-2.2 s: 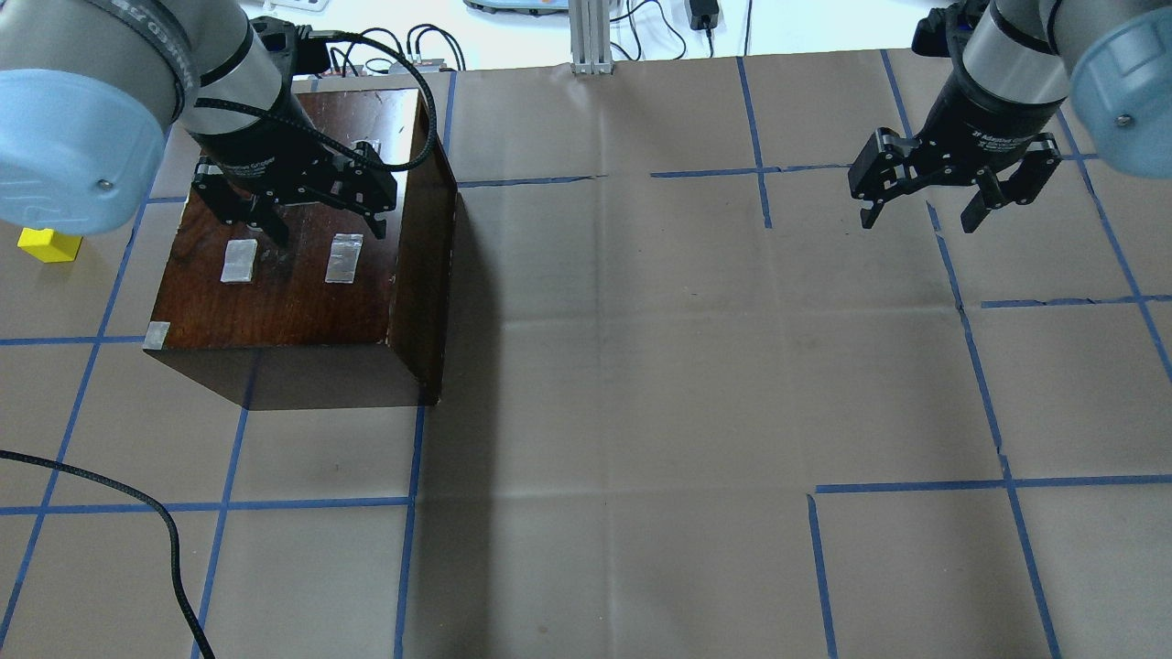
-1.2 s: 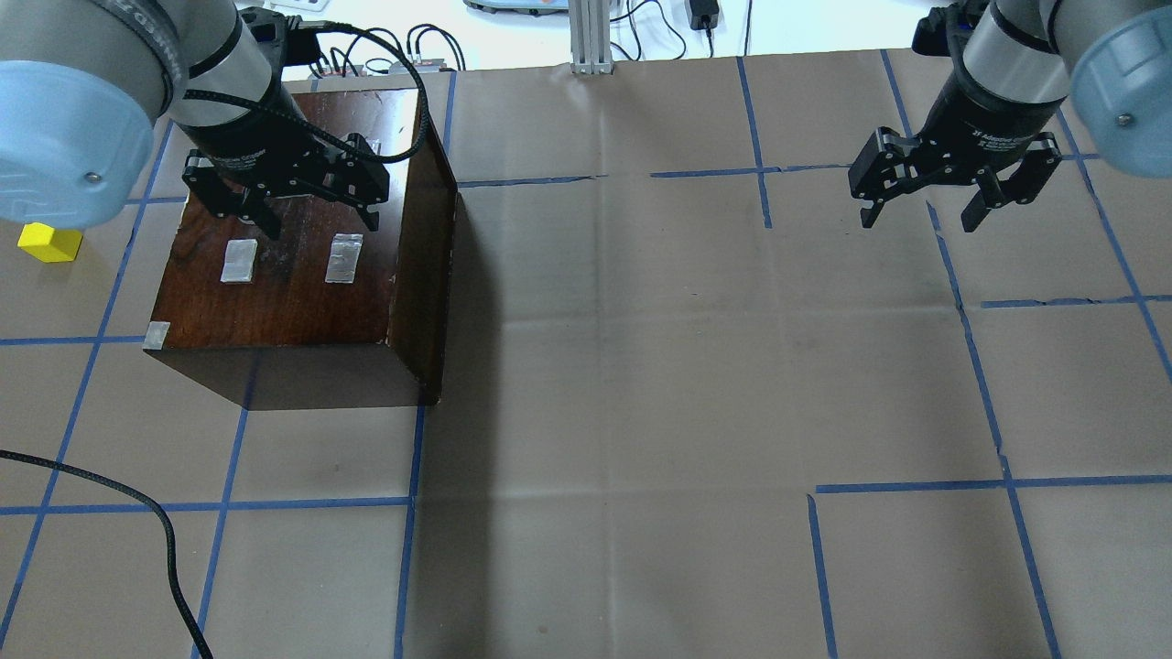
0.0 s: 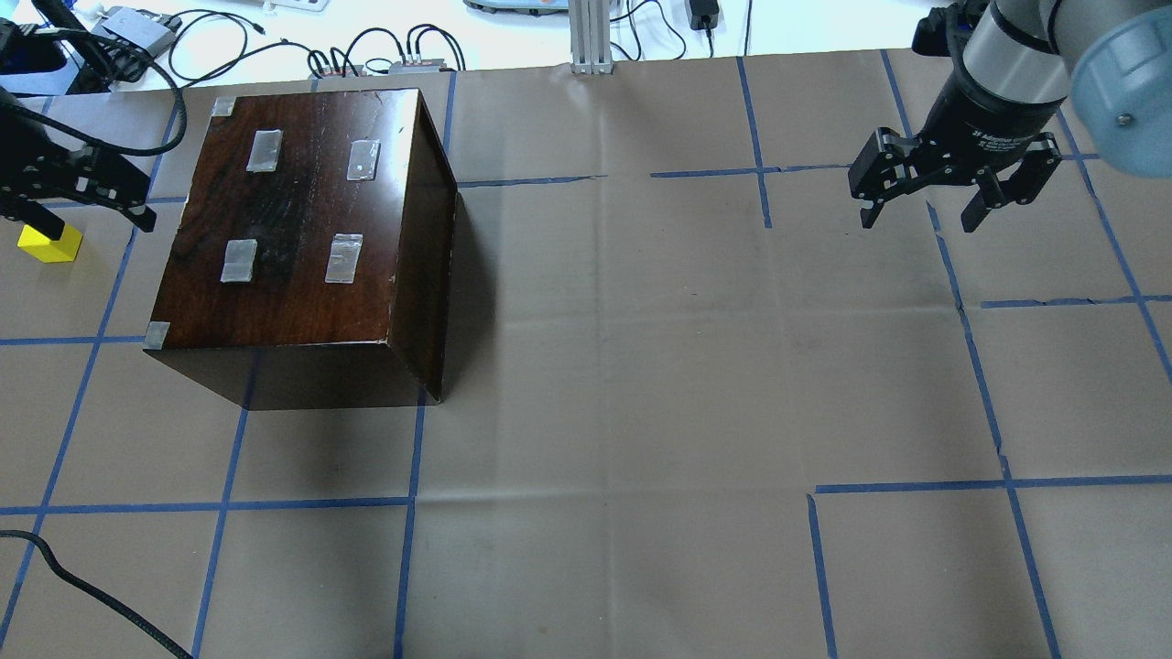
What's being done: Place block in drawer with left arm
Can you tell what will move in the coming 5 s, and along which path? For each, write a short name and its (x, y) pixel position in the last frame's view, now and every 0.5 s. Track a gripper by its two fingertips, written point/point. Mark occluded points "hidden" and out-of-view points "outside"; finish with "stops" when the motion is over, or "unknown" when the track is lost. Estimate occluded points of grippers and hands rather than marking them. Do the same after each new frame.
robot's left gripper: (67, 233)/(152, 225) (3, 255)/(76, 243) (38, 249)/(99, 232) (75, 251)/(127, 236) (105, 262)/(151, 247) (125, 270)/(168, 254) (142, 278)/(184, 262) (146, 278)/(188, 264) (140, 275)/(183, 261) (128, 278)/(174, 265) (112, 278)/(160, 267)

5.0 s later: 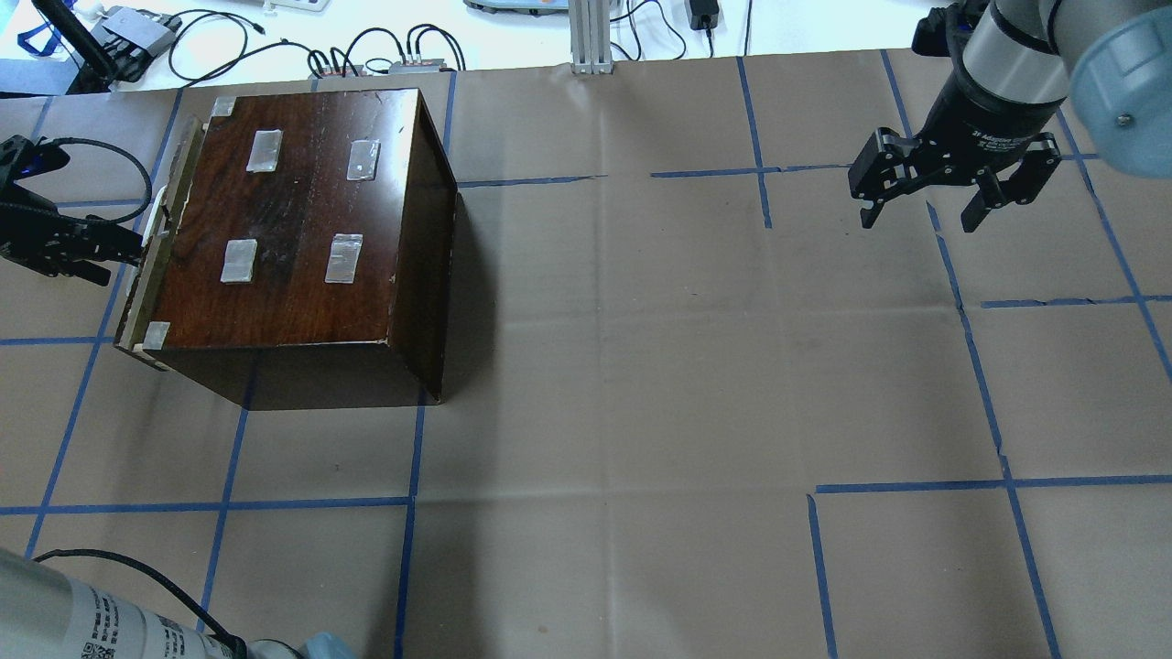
light wooden drawer: (234, 242) (222, 244) (200, 246) (188, 248) (173, 251) stops
robot's left gripper: (111, 278)/(159, 267) (97, 280)/(147, 270) (72, 285)/(123, 274) (60, 281)/(112, 270) (38, 288)/(94, 279) (31, 287)/(87, 278) (18, 280)/(76, 271) (16, 278)/(74, 268) (2, 273)/(63, 263) outside/(3, 245) outside

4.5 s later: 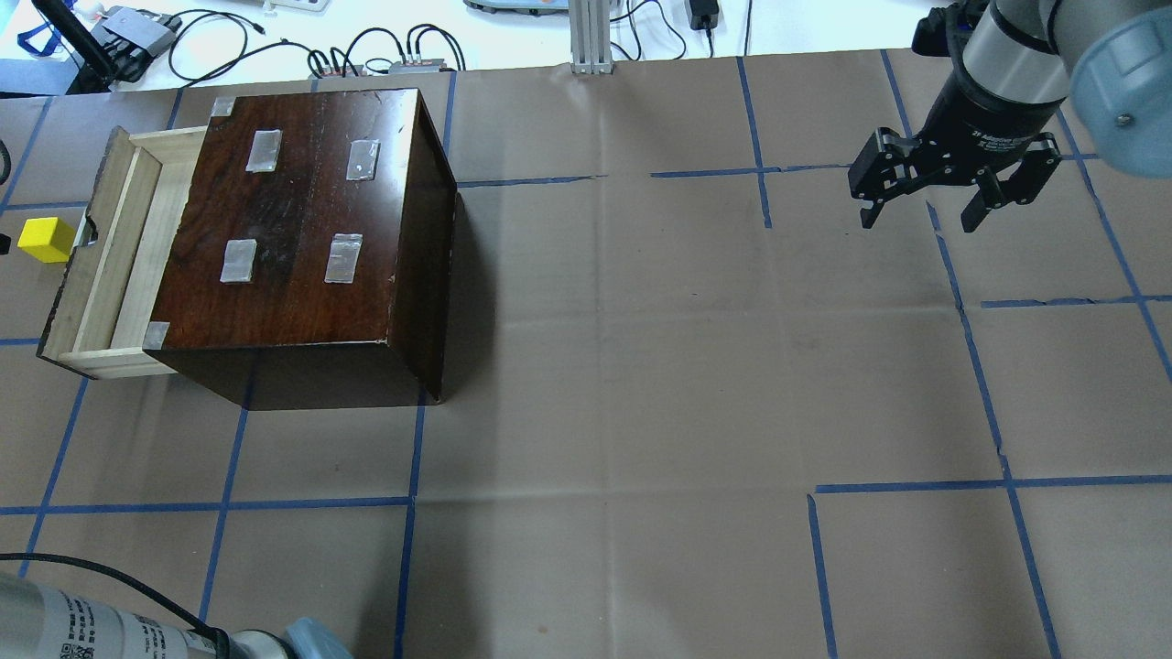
yellow block: (49, 240) (49, 240) (49, 240) (49, 240) (49, 240) (36, 234) (22, 229) (19, 221) (35, 211) (52, 202) (85, 211)
robot's left gripper: outside/(7, 247) outside outside outside/(7, 203) (15, 229)/(65, 222) (32, 237)/(76, 230) (29, 234)/(58, 230) outside outside (15, 205)/(58, 194) (112, 215)/(153, 204)

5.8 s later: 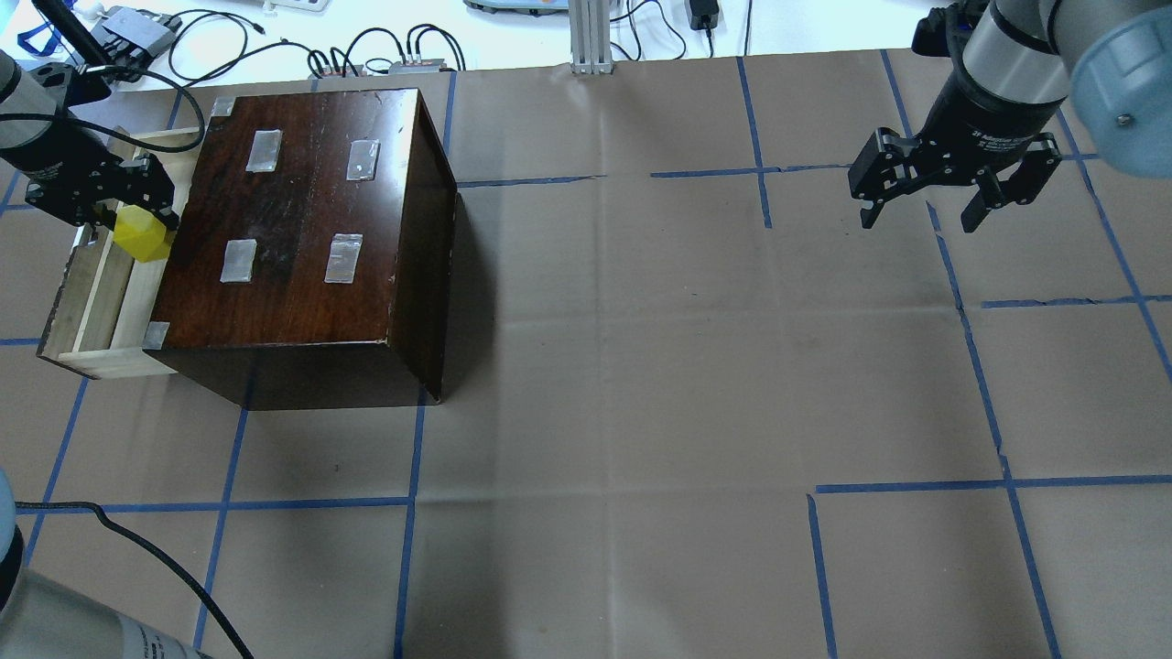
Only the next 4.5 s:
robot's left gripper: (131, 234)/(174, 224) (74, 223)/(149, 212) (47, 214)/(127, 204) (9, 220)/(92, 212) (1, 216)/(93, 205) (143, 205)/(238, 190) (265, 222)/(357, 208) (301, 242)/(391, 235) (299, 250)/(389, 245) (286, 245)/(377, 243)

